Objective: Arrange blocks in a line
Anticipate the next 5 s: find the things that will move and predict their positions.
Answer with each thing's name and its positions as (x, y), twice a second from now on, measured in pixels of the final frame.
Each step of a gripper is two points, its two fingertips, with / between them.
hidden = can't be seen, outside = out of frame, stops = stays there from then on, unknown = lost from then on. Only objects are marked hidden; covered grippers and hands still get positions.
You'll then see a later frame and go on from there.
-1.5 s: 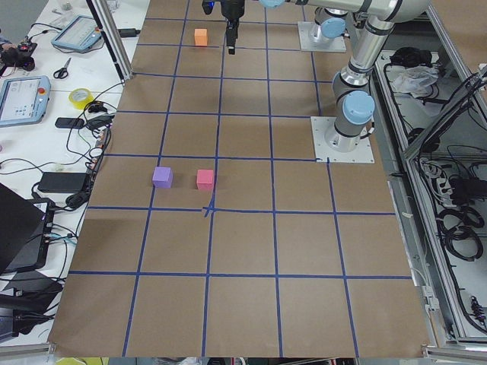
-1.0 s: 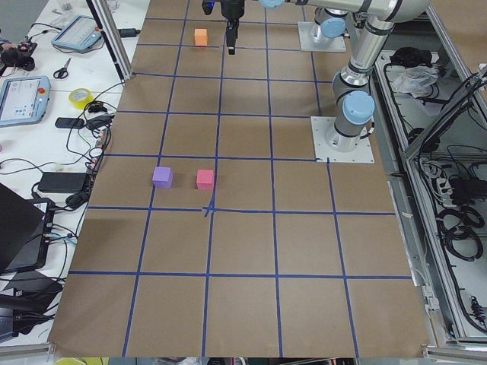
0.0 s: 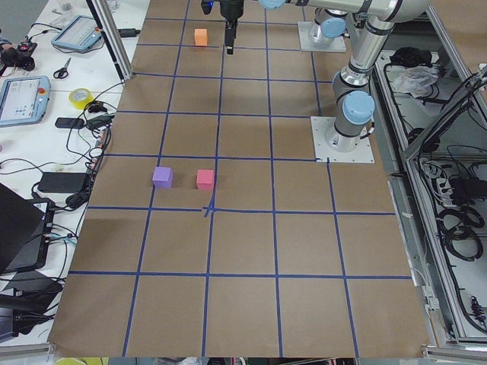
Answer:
robot's right gripper: outside outside outside outside outside (223, 4)/outside (204, 22)/(206, 12) (198, 32)/(199, 22) (196, 35)/(197, 26) (198, 42)/(199, 33) (199, 44)/(199, 38)

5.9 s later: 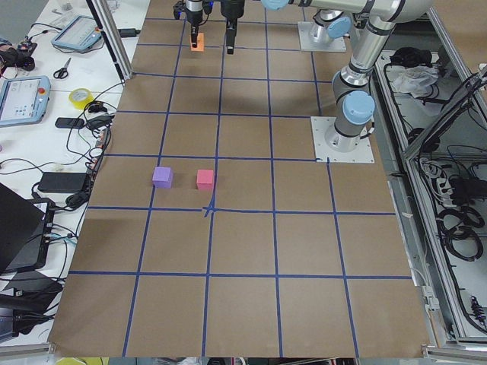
orange block: (197, 42) (198, 65) (199, 72) (200, 77) stops
robot's left gripper: (230, 55)/(231, 40) (230, 55)/(231, 40) (230, 55)/(231, 40) (230, 55)/(231, 40) (230, 55)/(231, 40) (228, 57)/(230, 42) (219, 68)/(221, 53) (203, 90)/(206, 75) (197, 104)/(199, 90) (189, 99)/(192, 85) (190, 83)/(192, 71)
robot's right gripper: (195, 50)/(195, 44) (195, 72)/(196, 65) (198, 82)/(198, 75) (199, 86)/(200, 79) (195, 79)/(197, 68) (198, 62)/(200, 51) (206, 23)/(206, 12) (221, 9)/outside (225, 6)/outside (230, 1)/outside outside

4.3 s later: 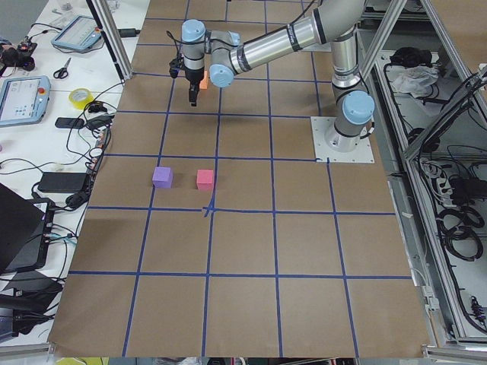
orange block: (201, 79) (201, 79) (201, 79) (201, 79) (201, 79) (201, 79) (199, 78) (198, 78) (194, 98) (189, 122) (185, 144)
robot's left gripper: (193, 106)/(196, 92) (189, 90)/(192, 77) (191, 78)/(194, 66) (192, 78)/(195, 66) (196, 82)/(200, 71) (199, 87)/(202, 76) (199, 86)/(201, 78) (198, 83)/(200, 77) (190, 95)/(191, 88) (186, 123)/(187, 115) (186, 156)/(187, 147)
robot's right gripper: (229, 3)/outside outside outside outside outside stops

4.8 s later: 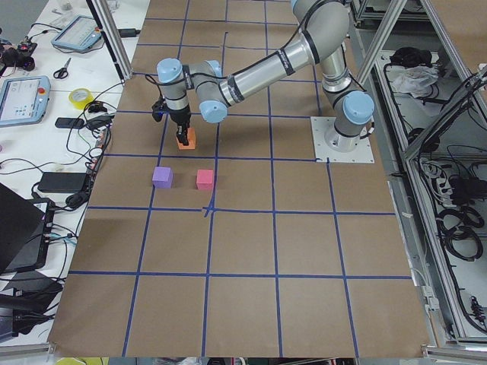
orange block: (186, 138) (183, 155) (180, 170) (181, 170) (181, 170) (181, 170) (182, 174) (183, 178) stops
robot's left gripper: (186, 144)/(187, 135) (182, 172)/(184, 161) (178, 177)/(181, 166) (180, 177)/(183, 167) (180, 178)/(183, 167) (180, 178)/(182, 167) (181, 181)/(183, 170) (183, 185)/(185, 175) (184, 186)/(186, 176) (184, 186)/(186, 175) (186, 188)/(189, 173)

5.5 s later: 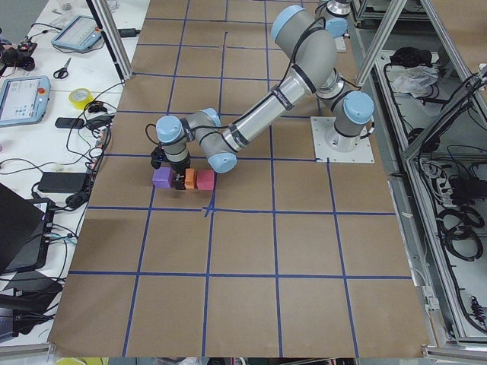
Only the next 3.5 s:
robot's left gripper: (183, 189)/(187, 171) (184, 172)/(189, 154) (195, 140)/(200, 121) (212, 114)/(215, 95) (214, 75)/(213, 60) (222, 53)/(221, 39) (228, 48)/(227, 34) (228, 48)/(228, 33)

